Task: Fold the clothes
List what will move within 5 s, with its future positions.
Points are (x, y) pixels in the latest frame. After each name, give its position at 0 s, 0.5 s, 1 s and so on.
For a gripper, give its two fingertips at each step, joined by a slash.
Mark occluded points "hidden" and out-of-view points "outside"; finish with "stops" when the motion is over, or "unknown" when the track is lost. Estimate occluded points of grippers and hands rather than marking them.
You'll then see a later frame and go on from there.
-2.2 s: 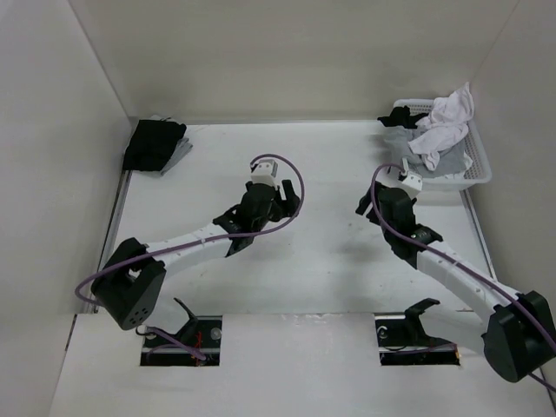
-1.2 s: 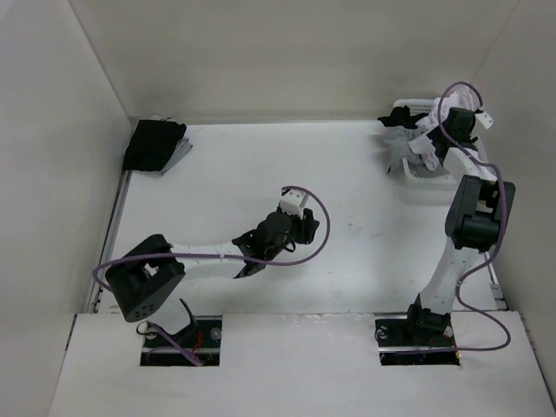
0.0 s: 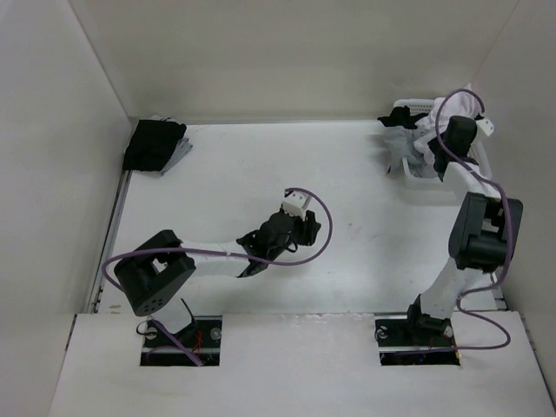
white tank top: (446, 126) (386, 162) (335, 193) (323, 200) (311, 208) (303, 213) (303, 213) (303, 213) (298, 213) (291, 215) (289, 215)
robot's left gripper: (308, 219)/(320, 224) (272, 182)/(286, 182) (238, 177)/(251, 173) (236, 192)/(246, 189) (268, 231)/(283, 232) (281, 234)/(293, 235) (282, 239)/(292, 237) (289, 238)/(292, 238) (259, 221)/(262, 220) (241, 229)/(244, 228) (241, 241)/(243, 239)
robot's right gripper: (438, 140)/(438, 140) (403, 81)/(403, 81) (327, 141)/(327, 141) (297, 146)/(297, 146) (299, 116)/(300, 117) (327, 180)/(327, 180) (331, 214)/(334, 215) (325, 224)/(335, 227) (328, 233)/(332, 234) (329, 193)/(337, 195) (293, 233)/(295, 233)

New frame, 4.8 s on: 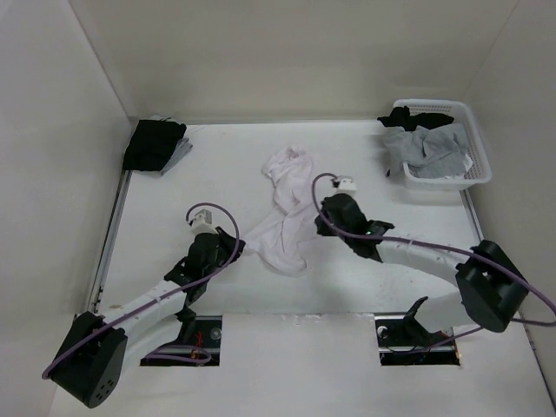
white tank top: (289, 215) (289, 215) (289, 215) (290, 210) (291, 205) (296, 193) (294, 195) (273, 108) (283, 103) (280, 190) (286, 183)
robot's left gripper: (241, 242)/(243, 241) (242, 239)/(245, 238) (243, 239)/(246, 238) (243, 239)/(246, 238) (243, 227)/(246, 226) (183, 147)/(185, 147) (204, 113)/(207, 111) (184, 58)/(187, 56) (185, 83)/(188, 81) (200, 168)/(203, 167) (165, 86)/(168, 84)
robot's right gripper: (316, 220)/(316, 220) (297, 246)/(302, 245) (298, 243)/(300, 242) (301, 241)/(301, 241) (324, 224)/(324, 224) (436, 157)/(436, 157) (386, 100)/(386, 100) (357, 44)/(357, 44) (370, 78)/(370, 78) (374, 183)/(374, 183) (434, 83)/(434, 83)

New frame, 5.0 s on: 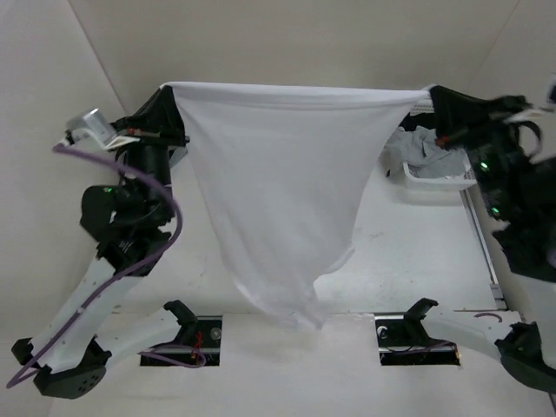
white tank top: (287, 182) (278, 134) (274, 98) (277, 170) (266, 210) (263, 204) (263, 185) stops
robot's left gripper: (165, 86)/(169, 84) (188, 72)/(191, 71) (176, 63)/(179, 61) (210, 203)/(213, 202) (207, 243)/(209, 242) (190, 187)/(193, 184) (200, 154)/(202, 152) (206, 169)/(218, 159) (203, 228)/(214, 219) (209, 225)/(215, 219) (211, 223)/(213, 220)
robot's right gripper: (434, 83)/(434, 83) (363, 53)/(363, 53) (384, 39)/(384, 39) (351, 212)/(351, 212) (339, 268)/(339, 268) (330, 175)/(330, 175) (317, 133)/(317, 133) (321, 161)/(321, 161) (320, 211)/(328, 214) (316, 212)/(320, 214) (315, 214)/(316, 215)

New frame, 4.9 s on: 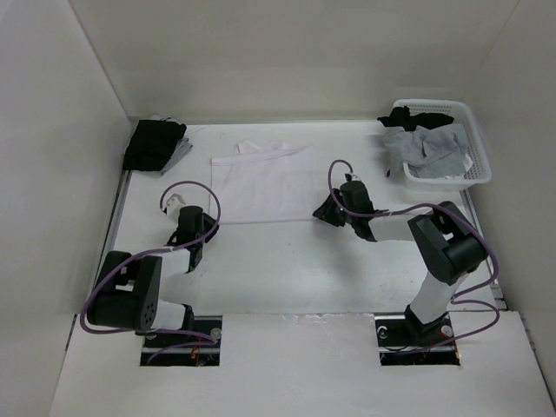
white tank top: (263, 184) (265, 188) (265, 231) (280, 253) (278, 229) (275, 226) (277, 231) (278, 233) (281, 234) (289, 235) (269, 235)
robot's left gripper: (211, 223)/(214, 220) (209, 210)/(211, 208) (195, 200)/(197, 199) (216, 205)/(218, 203) (223, 176)/(225, 175) (216, 192)/(218, 191) (213, 238)/(216, 236) (219, 240)/(227, 234) (255, 229)/(263, 226) (249, 218)/(257, 215) (214, 207)/(222, 202)
robot's right gripper: (314, 214)/(317, 215) (320, 215)/(320, 215) (341, 217)/(341, 217) (345, 209)/(345, 209) (334, 185)/(334, 185) (338, 202)/(338, 202) (336, 241)/(336, 241) (331, 237)/(342, 241) (324, 233)/(324, 233) (334, 225)/(334, 225) (250, 217)/(252, 217)

